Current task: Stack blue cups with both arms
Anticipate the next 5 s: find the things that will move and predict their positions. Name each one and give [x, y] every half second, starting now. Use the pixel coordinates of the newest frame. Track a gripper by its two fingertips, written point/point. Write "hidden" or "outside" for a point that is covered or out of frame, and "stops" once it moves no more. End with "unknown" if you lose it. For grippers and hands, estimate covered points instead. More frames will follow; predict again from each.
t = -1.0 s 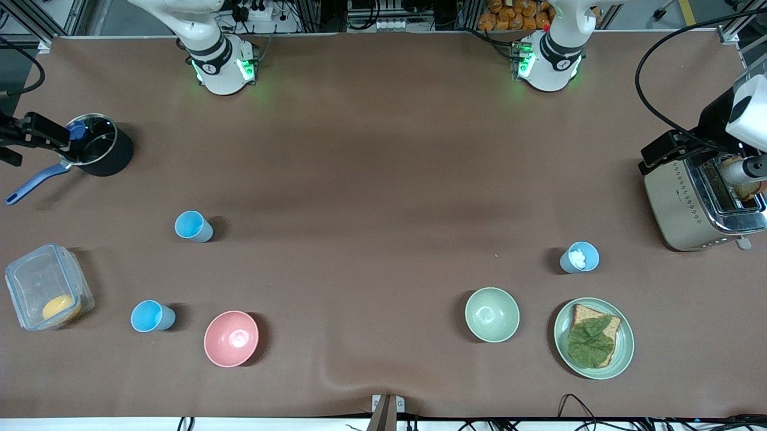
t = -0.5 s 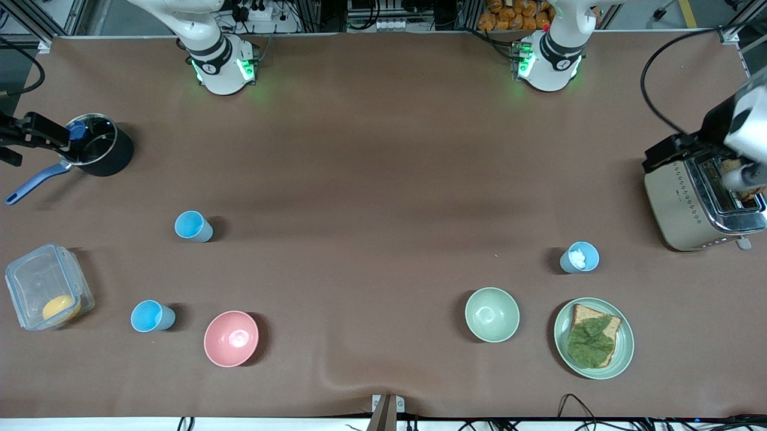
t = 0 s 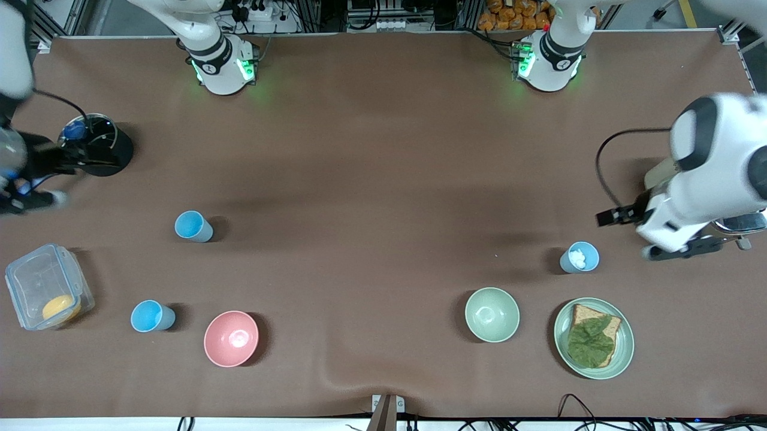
blue cup: [193, 226] [193, 226] [193, 226] [193, 226] [193, 226] [193, 226] [193, 226] [186, 222] [187, 205] [274, 186] [341, 183]
blue cup with white contents: [580, 257] [580, 257] [580, 257] [580, 257] [574, 252] [531, 242] [430, 200] [381, 189] [370, 189] stops
robot's left gripper: [601, 223]/[641, 216] [586, 241]/[620, 235] [577, 248]/[610, 242] [578, 249]/[605, 244] [586, 248]/[589, 248] [542, 238]/[544, 238] [438, 194]/[439, 193] [382, 180]/[383, 180] [374, 187]/[386, 182] [402, 209]/[435, 193] [560, 199]/[604, 188]
robot's right gripper: [76, 169]/[116, 162] [92, 179]/[128, 170] [132, 213]/[165, 205] [144, 227]/[174, 221] [157, 233]/[186, 227] [168, 230]/[186, 226] [180, 229]/[181, 228] [171, 229]/[172, 229] [164, 208]/[165, 208] [262, 185]/[263, 185] [331, 179]/[332, 180]

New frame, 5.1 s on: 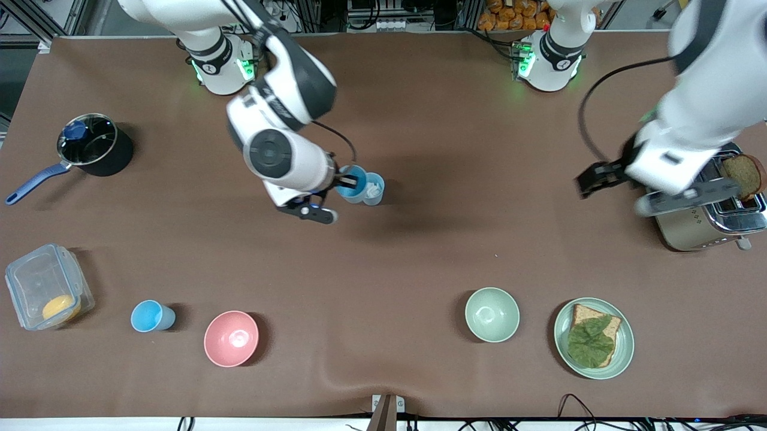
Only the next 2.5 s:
blue cup: [352, 183] [370, 183] stops
robot's left gripper: [583, 194]/[629, 184] [649, 161]/[705, 155] [661, 156]/[716, 148] [653, 156]/[708, 149] [644, 155]/[698, 149] [636, 151]/[689, 147]
robot's right gripper: [340, 180]/[341, 180] [358, 177]/[359, 177] [361, 173]/[362, 173] [352, 173]/[366, 178] [268, 180]/[308, 183] [141, 199]/[183, 197]

